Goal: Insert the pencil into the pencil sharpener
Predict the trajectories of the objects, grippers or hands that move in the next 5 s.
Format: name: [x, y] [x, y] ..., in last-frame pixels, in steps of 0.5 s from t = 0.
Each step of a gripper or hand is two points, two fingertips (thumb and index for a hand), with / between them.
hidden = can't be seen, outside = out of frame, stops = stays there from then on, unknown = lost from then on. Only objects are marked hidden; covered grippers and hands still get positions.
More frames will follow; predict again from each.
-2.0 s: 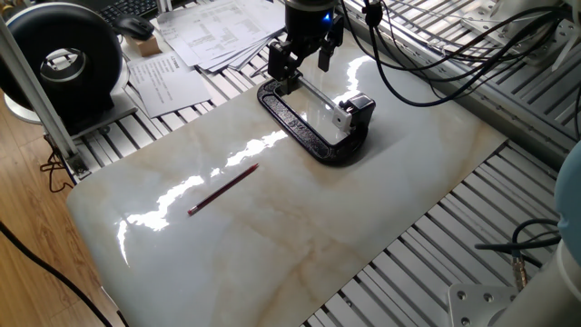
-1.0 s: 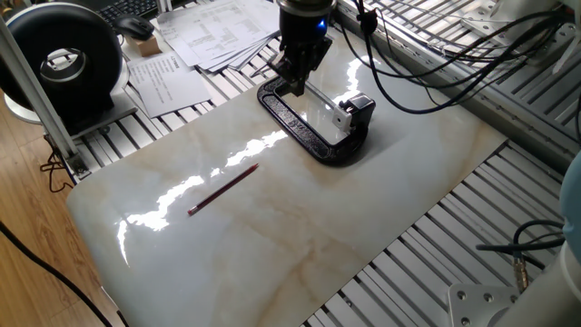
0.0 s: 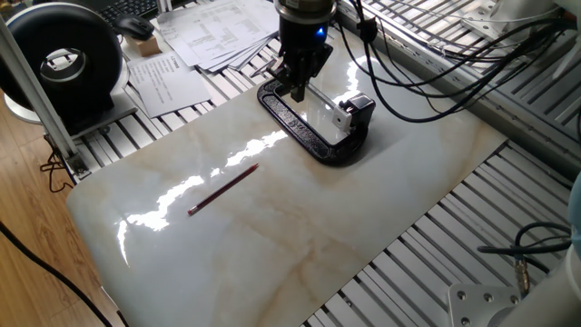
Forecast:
gripper: [294, 99]/[295, 98] [293, 103]/[297, 100] [265, 110]/[277, 103] [261, 117]/[268, 109] [261, 125]/[264, 121] [265, 121]/[268, 118] [253, 128]/[259, 115] [242, 137]/[247, 122] [240, 146]/[244, 120] [236, 145]/[239, 121] [239, 134]/[239, 132]

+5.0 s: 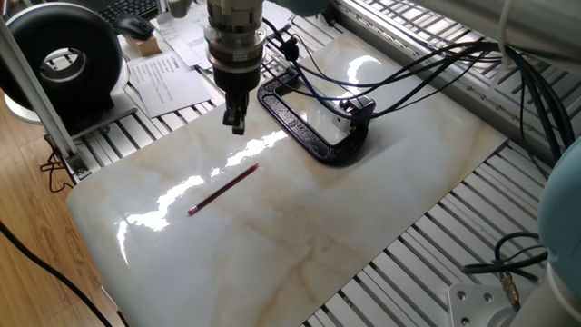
gripper: [236, 137]/[238, 129] [230, 129]/[230, 128] [230, 133]/[230, 133] [231, 145]/[235, 118] [225, 153]/[229, 118] [232, 137]/[232, 134] [236, 138]/[236, 131] [236, 151]/[239, 128] [241, 154]/[243, 146] [245, 161]/[247, 153] [250, 173]/[250, 171]

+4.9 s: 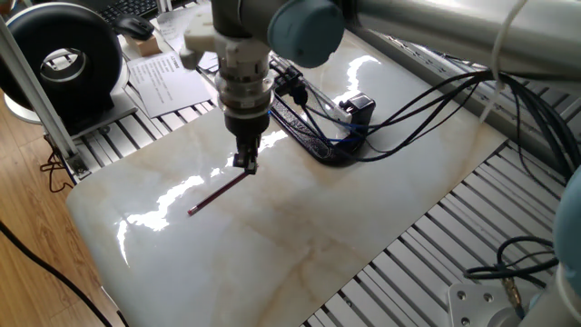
gripper: [250, 173]/[250, 171] [243, 171]/[243, 170] [248, 159]/[250, 154] [248, 160]/[253, 149] [257, 150]/[257, 149] [263, 148]/[263, 147] [241, 157]/[242, 156] [226, 155]/[226, 155] [221, 156]/[222, 155] [210, 167]/[229, 141] [209, 167]/[228, 138]

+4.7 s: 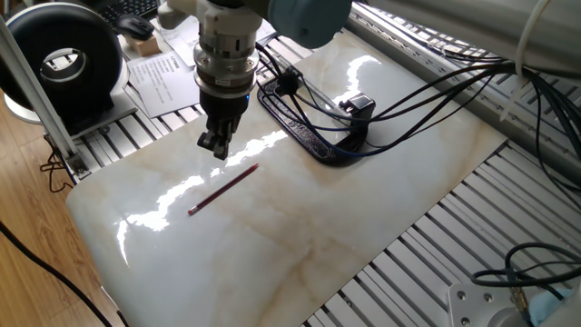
gripper: [209, 168]/[231, 137] [207, 166]/[227, 138] [197, 162]/[218, 137] [185, 157]/[209, 133] [181, 156]/[205, 133] [183, 152]/[206, 129] [184, 150]/[207, 127] [187, 152]/[210, 128] stops

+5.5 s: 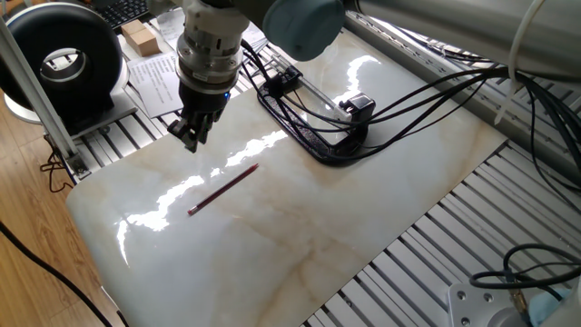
gripper: [183, 154]/[208, 132] [182, 155]/[207, 133] [181, 156]/[207, 134] [179, 155]/[205, 134] [177, 154]/[204, 134] [175, 154]/[202, 134] [175, 154]/[202, 134] [175, 154]/[202, 134] [171, 152]/[198, 132] [174, 150]/[200, 130] [185, 153]/[209, 132]

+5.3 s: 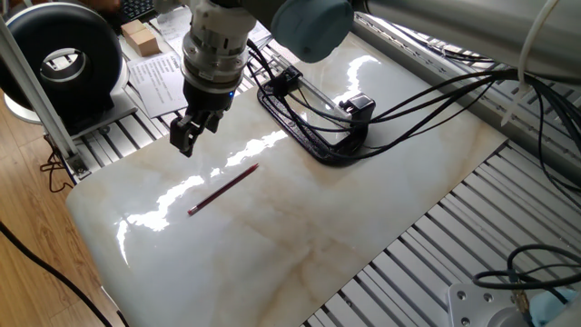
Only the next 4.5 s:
human hand: [119, 3]/[114, 9] [145, 12]/[139, 30] outside outside outside outside outside outside outside outside
gripper: [186, 153]/[209, 131] [189, 150]/[212, 128] [185, 148]/[209, 128] [200, 149]/[207, 143] [219, 152]/[219, 152] [231, 155]/[250, 139] [232, 157]/[250, 143] [227, 157]/[239, 145] [227, 160]/[239, 147] [219, 165]/[230, 151]

